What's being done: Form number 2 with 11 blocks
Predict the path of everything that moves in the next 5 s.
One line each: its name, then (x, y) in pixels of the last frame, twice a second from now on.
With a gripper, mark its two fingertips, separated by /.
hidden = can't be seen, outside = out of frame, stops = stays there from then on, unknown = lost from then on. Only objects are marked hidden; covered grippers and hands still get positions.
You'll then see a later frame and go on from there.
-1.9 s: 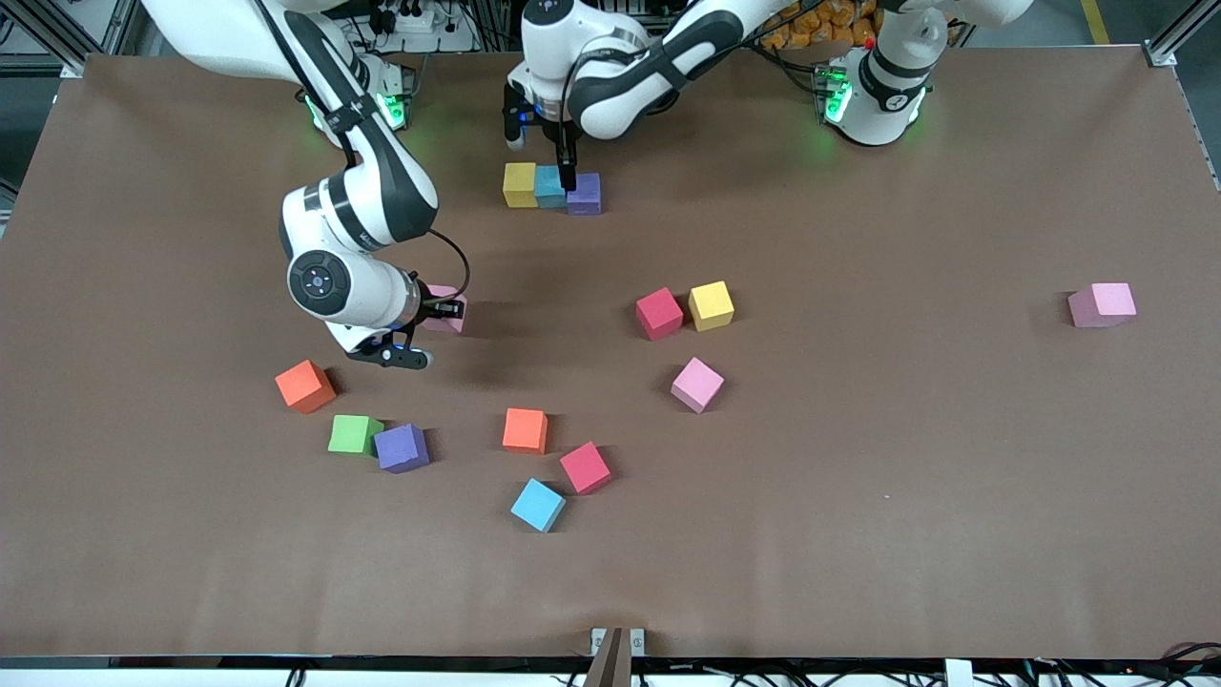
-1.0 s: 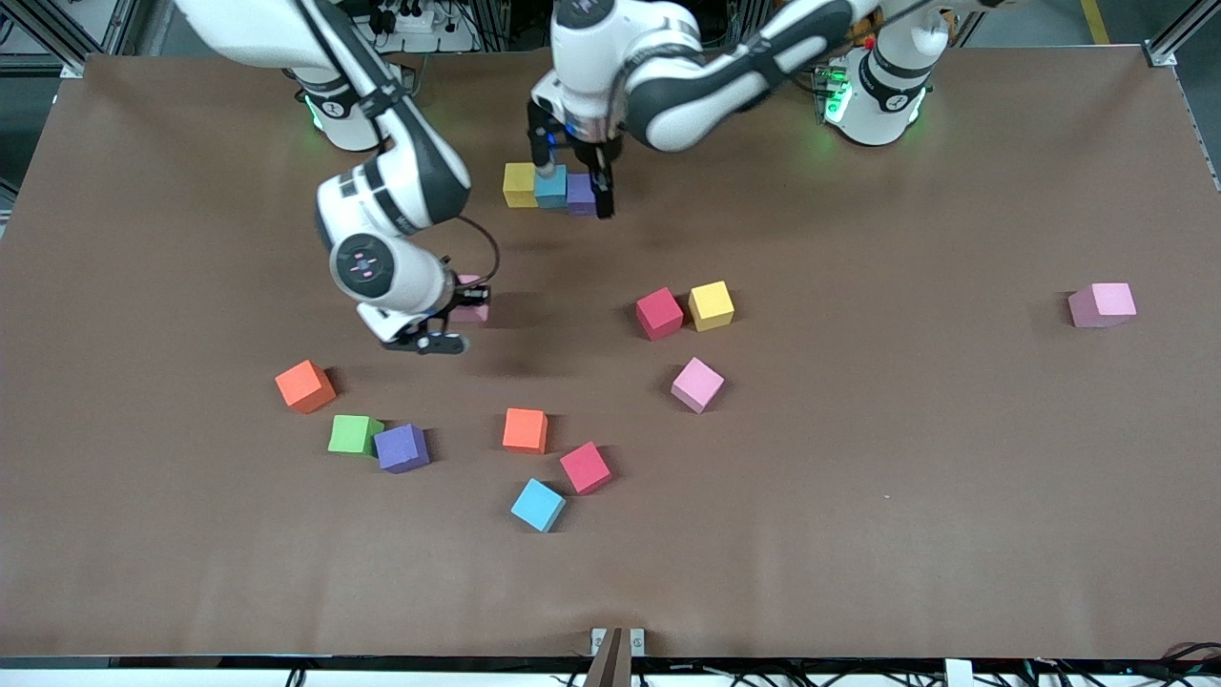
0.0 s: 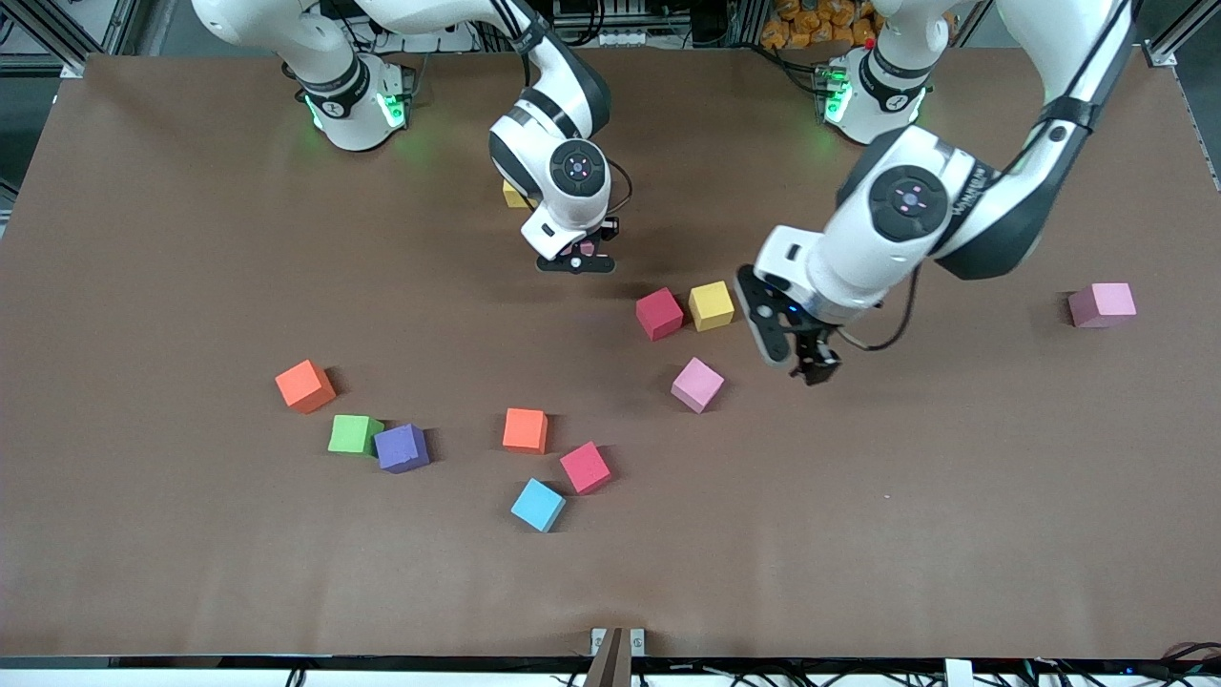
pink block: (588, 244) (593, 244) (593, 234) (593, 227) (593, 224) (591, 221) (589, 217) (586, 216) (586, 216) hidden (586, 216)
robot's left gripper: (772, 317)/(796, 373) (821, 341)/(844, 399) (808, 338)/(835, 394) (769, 327)/(798, 382) (747, 326)/(772, 380) (745, 328)/(770, 382) (743, 326)/(767, 379) (743, 323)/(767, 377) (708, 305)/(730, 353) (702, 277)/(720, 323) (708, 273)/(721, 317)
robot's right gripper: (562, 237)/(590, 238) (567, 238)/(594, 239) (571, 230)/(598, 232) (572, 222)/(599, 223) (572, 221)/(599, 222) (573, 216)/(600, 218) (569, 213)/(602, 215) (563, 210)/(608, 212) (568, 215)/(615, 217) (547, 242)/(596, 250) (471, 322)/(523, 335)

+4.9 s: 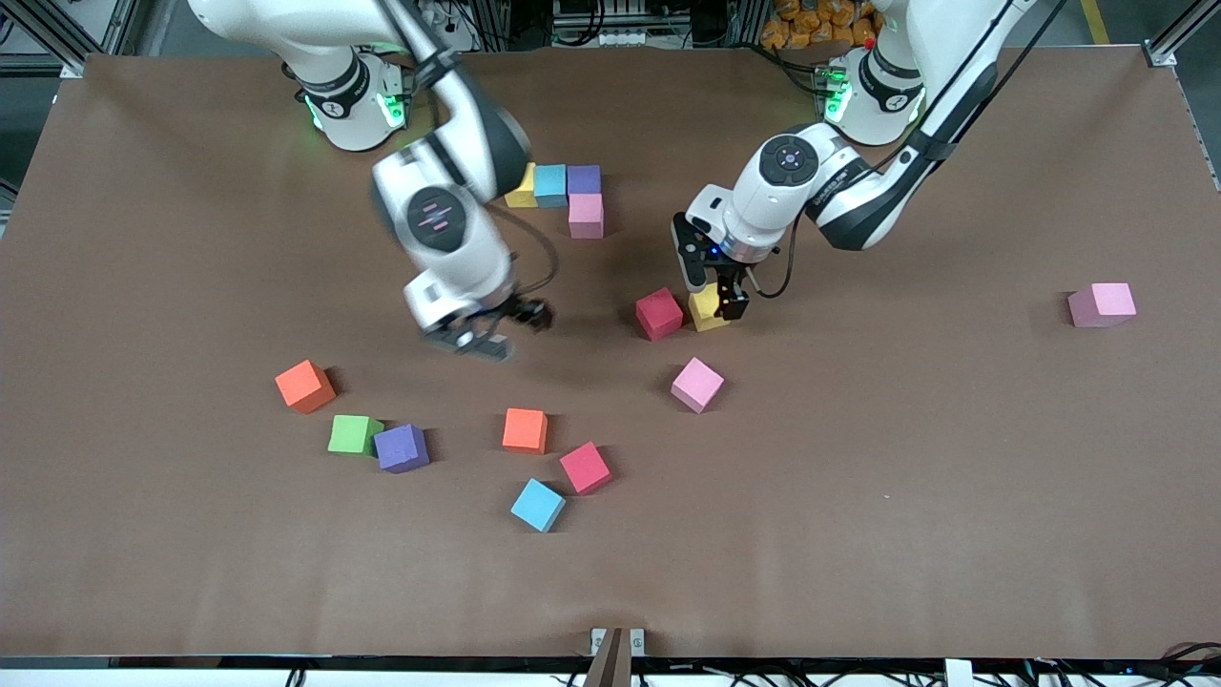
green block: (355, 435) (355, 435) (355, 435) (355, 435) (355, 435) (355, 435) (357, 435) (373, 437) (395, 420) (447, 387) (494, 348)
purple block: (401, 448) (401, 448) (401, 448) (401, 448) (401, 448) (401, 448) (402, 449) (414, 454) (435, 452) stops
robot's left gripper: (706, 270)/(719, 315) (708, 275)/(726, 319) (706, 275)/(723, 317) (702, 275)/(720, 316) (702, 276)/(719, 317) (704, 284)/(723, 324) (701, 290)/(723, 328) stops
robot's right gripper: (483, 313)/(535, 326) (377, 372)/(430, 381) (327, 407)/(381, 410) (297, 432)/(351, 431) (309, 435)/(362, 434) (314, 436)/(367, 434) (325, 439)/(374, 439) (357, 443)/(388, 443) (379, 424)/(411, 424) (427, 391)/(459, 395) (469, 348)/(500, 352)

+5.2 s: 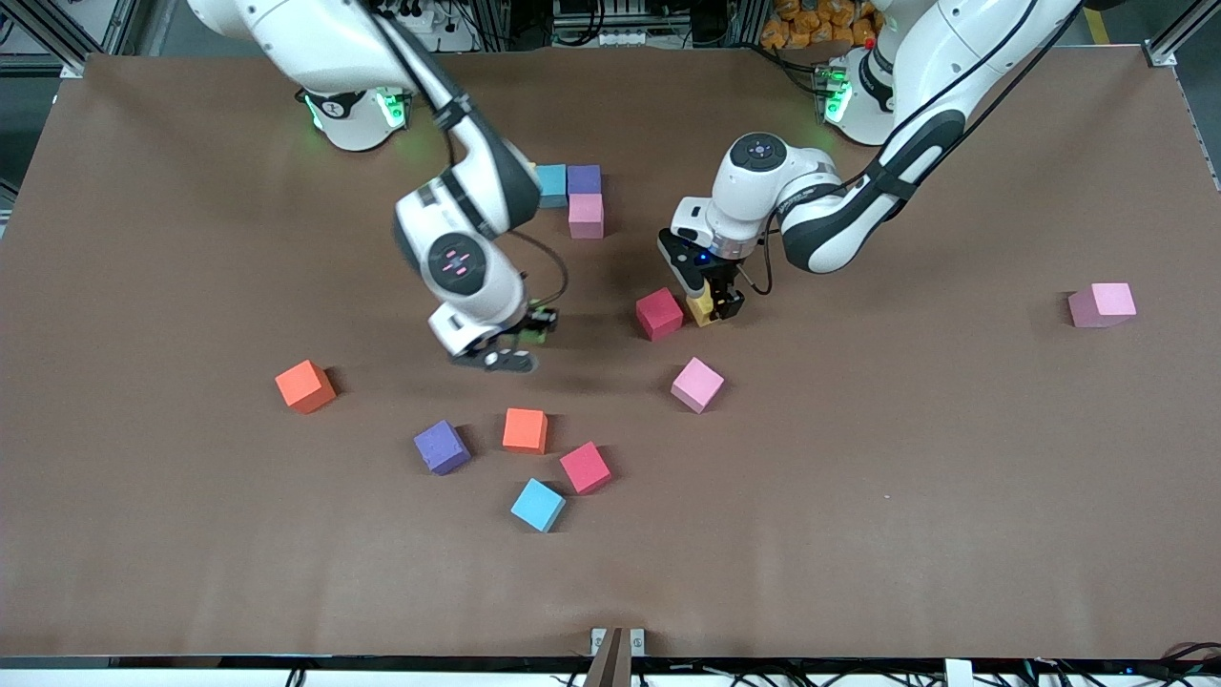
green block: (532, 324) (572, 291) (585, 268) (589, 253) stops
robot's right gripper: (508, 324)/(539, 327) (558, 287)/(589, 289) (565, 265)/(595, 267) (570, 260)/(599, 261) (571, 259)/(600, 260) (572, 256)/(601, 257) (574, 253)/(603, 254) (574, 252)/(603, 253) (574, 252)/(602, 253) (566, 250)/(604, 251) (560, 251)/(607, 253)

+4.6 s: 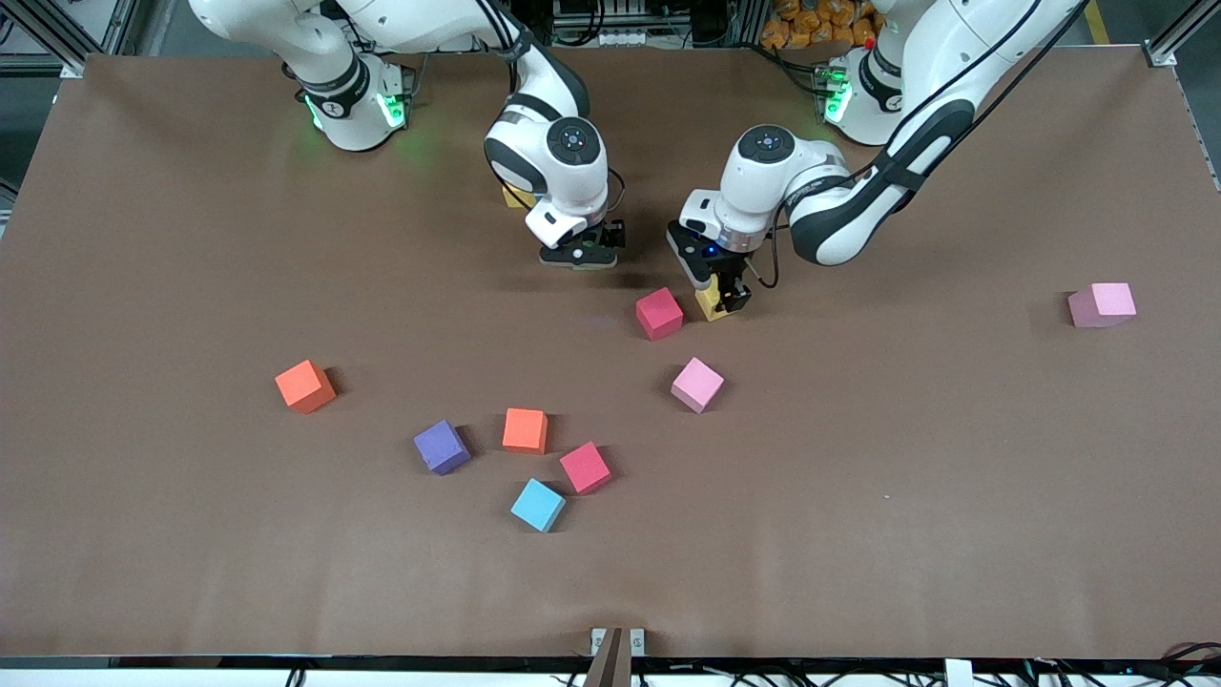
yellow block: (715, 298) (719, 300) (722, 303) (714, 308) (688, 300) (611, 236) (577, 217) (556, 237) (549, 253) (545, 255) (541, 243)
purple block: (443, 448) (443, 448) (443, 448) (443, 448) (443, 448) (443, 448) (443, 448) (443, 450) (437, 456) (420, 453) (394, 432)
robot's left gripper: (706, 286)/(719, 310) (706, 286)/(719, 310) (711, 292)/(725, 315) (711, 305)/(728, 327) (675, 289)/(695, 312) (595, 222)/(613, 247) (564, 201)/(573, 229) (545, 223)/(548, 251) (548, 241)/(547, 268) (536, 241)/(535, 267) (532, 229)/(531, 256)
robot's right gripper: (563, 249)/(605, 251) (560, 252)/(607, 254) (554, 268)/(602, 275) (473, 345)/(525, 345) (437, 414)/(489, 398) (413, 445)/(463, 423) (406, 454)/(456, 431) (406, 459)/(456, 437) (416, 465)/(448, 452) (398, 462)/(430, 455) (371, 436)/(401, 432)

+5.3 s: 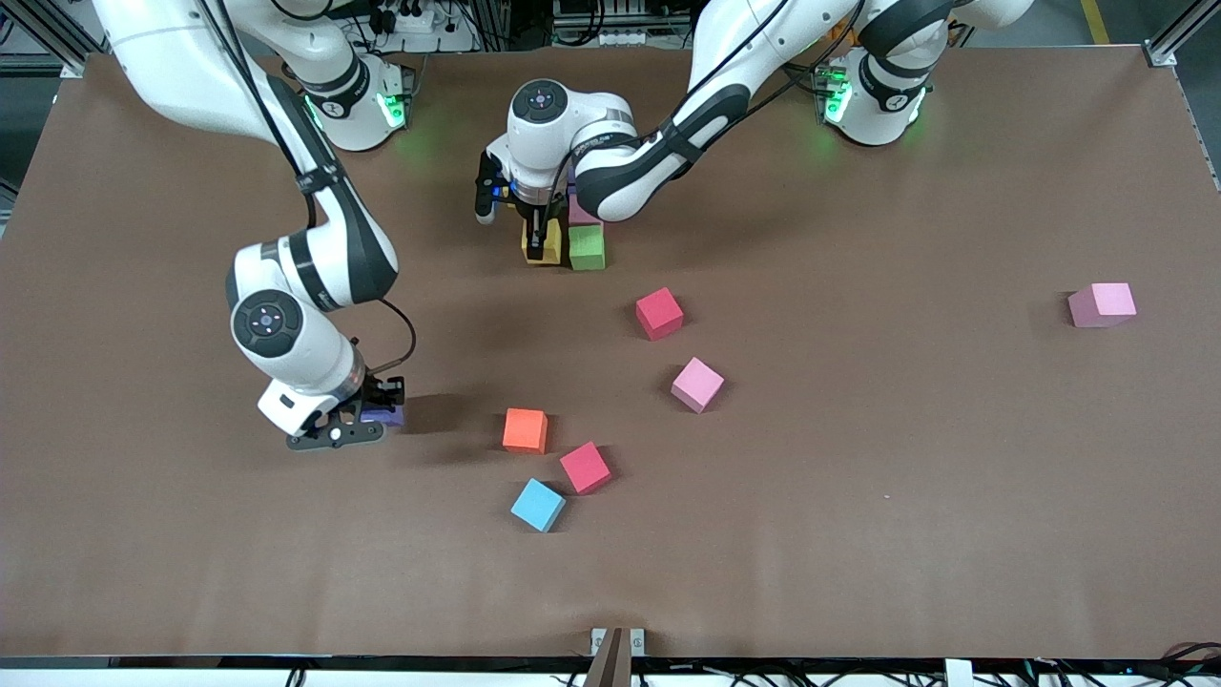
purple block: (384, 408) (376, 392) (388, 369) (418, 354) (429, 345) (427, 332) (423, 331) (405, 336) stops
robot's right gripper: (359, 411)/(390, 407) (355, 390)/(385, 394) (370, 361)/(395, 375) (401, 345)/(415, 369) (418, 332)/(426, 359) (413, 319)/(419, 345) (411, 317)/(415, 344) (387, 325)/(388, 352) stops

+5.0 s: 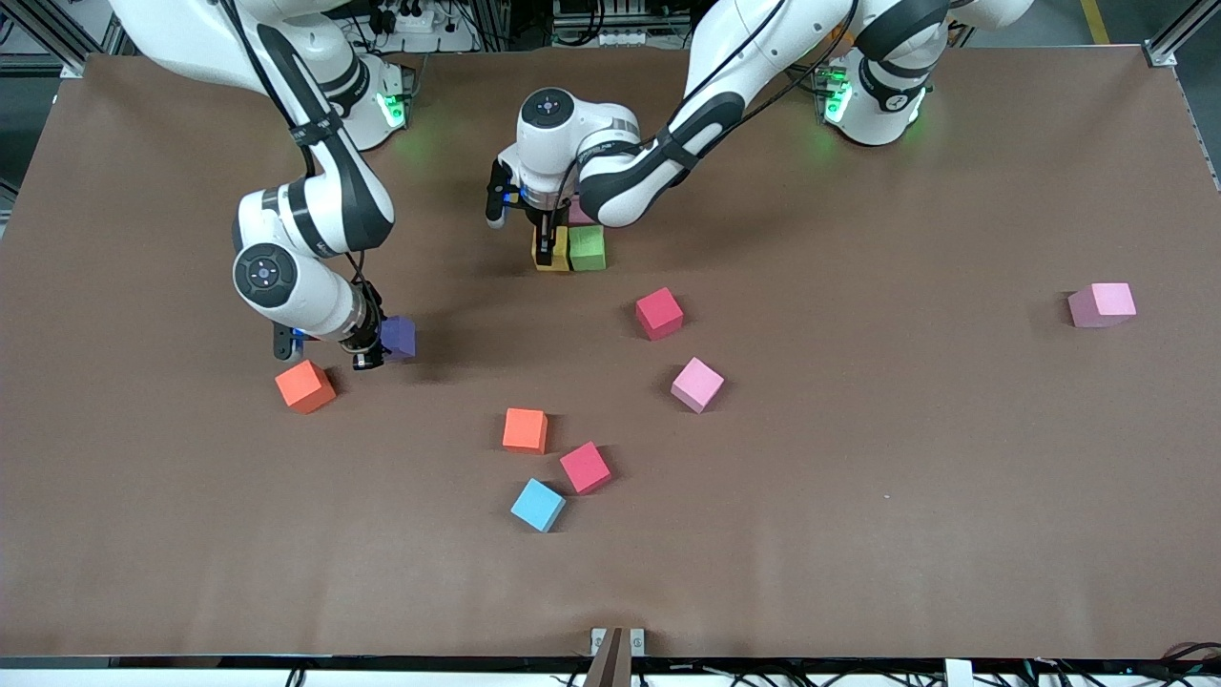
purple block: (397, 338) (397, 338) (398, 337) (400, 334) (412, 326) (462, 299) (511, 256) stops
robot's left gripper: (546, 236)/(544, 261) (548, 232)/(546, 265) (550, 228)/(547, 267) (544, 227)/(544, 267) (534, 210)/(535, 251) (558, 175)/(562, 220) (596, 168)/(599, 218) (601, 157)/(601, 207) stops
robot's right gripper: (384, 323)/(384, 351) (385, 323)/(386, 351) (379, 324)/(381, 352) (392, 319)/(391, 347) (395, 314)/(393, 342) (462, 280)/(462, 306) (504, 238)/(504, 264) stops

